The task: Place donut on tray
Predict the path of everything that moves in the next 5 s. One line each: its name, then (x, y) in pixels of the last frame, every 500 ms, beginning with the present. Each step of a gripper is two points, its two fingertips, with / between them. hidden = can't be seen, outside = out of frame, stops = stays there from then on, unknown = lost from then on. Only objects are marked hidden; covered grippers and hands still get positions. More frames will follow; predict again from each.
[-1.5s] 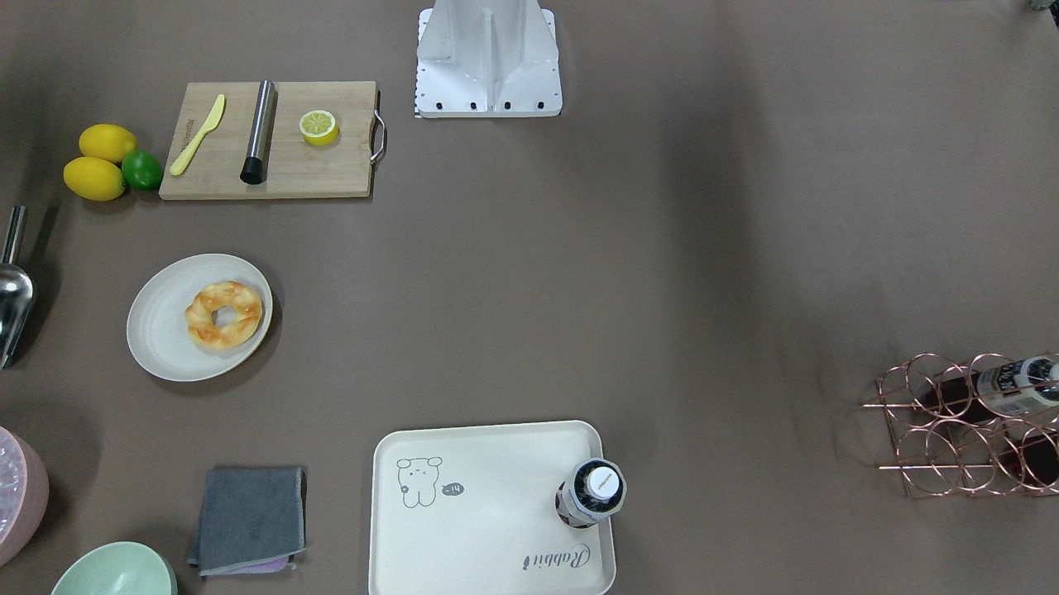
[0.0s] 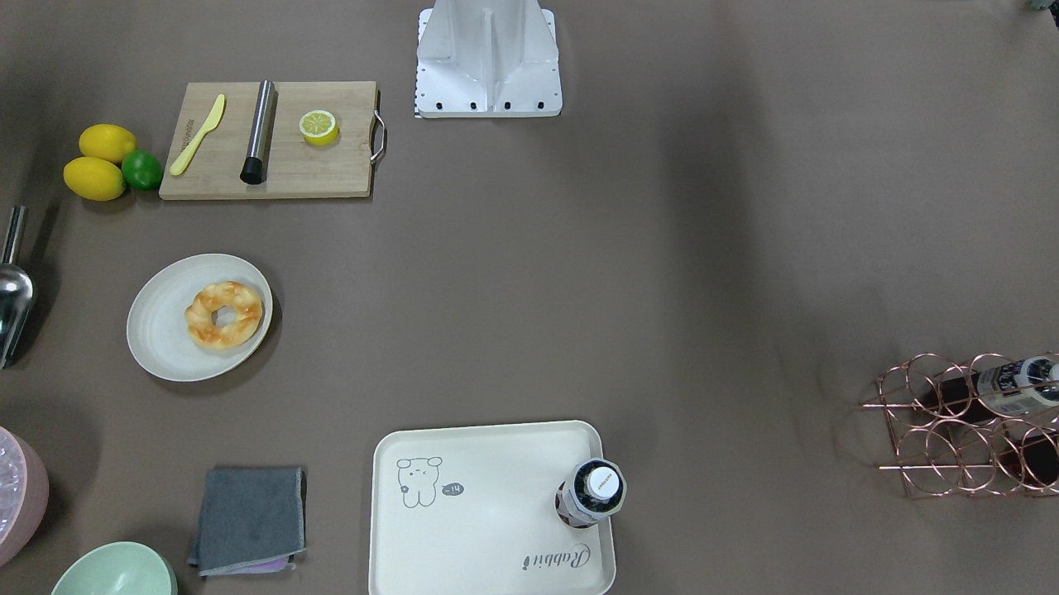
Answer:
white round plate: (200, 317) (200, 317) (200, 317) (200, 317) (200, 317) (200, 317) (204, 316) (212, 313) (219, 310) (257, 341) (323, 403)
golden donut: (223, 314) (223, 314) (223, 314) (223, 314) (223, 314) (223, 314) (227, 313) (236, 311) (244, 309) (283, 340) (352, 405)
black robot gripper: outside outside outside (18, 276)/(23, 271) (48, 284)/(52, 279) (102, 299)/(105, 294) (137, 306)/(140, 302) (146, 303)/(149, 300) (156, 301)/(158, 298) (195, 323)/(197, 320) (262, 369)/(265, 365)

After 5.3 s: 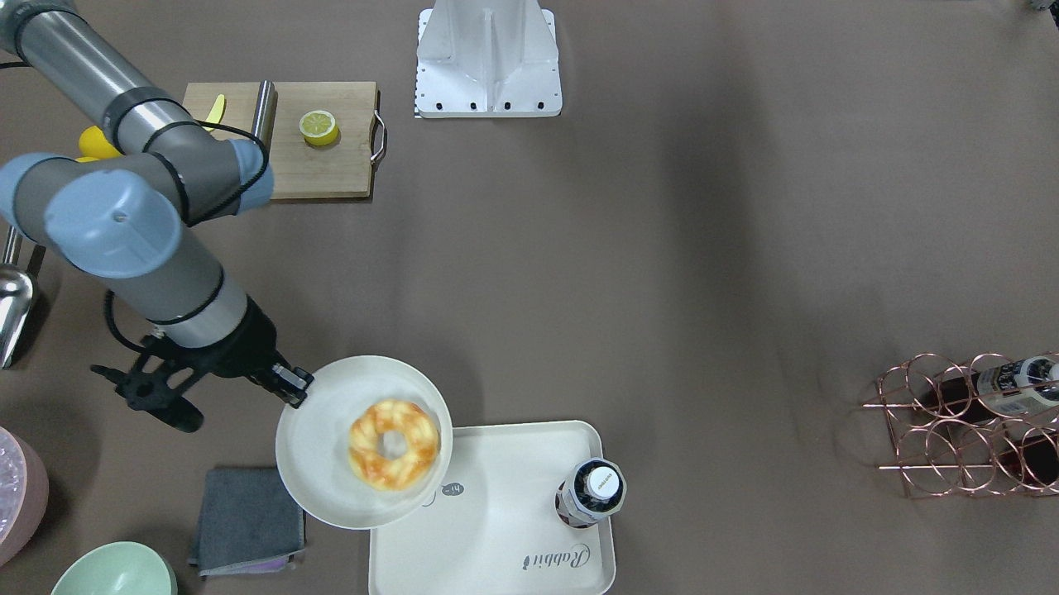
white round plate: (364, 441) (403, 479) (442, 516) stops
golden donut: (394, 445) (431, 486) (469, 527) stops
black robot gripper: (303, 397)/(306, 392) (353, 431)/(356, 425) (402, 465)/(406, 459) (349, 449)/(354, 441) (281, 425)/(287, 416) (247, 413)/(253, 403) outside outside outside outside outside

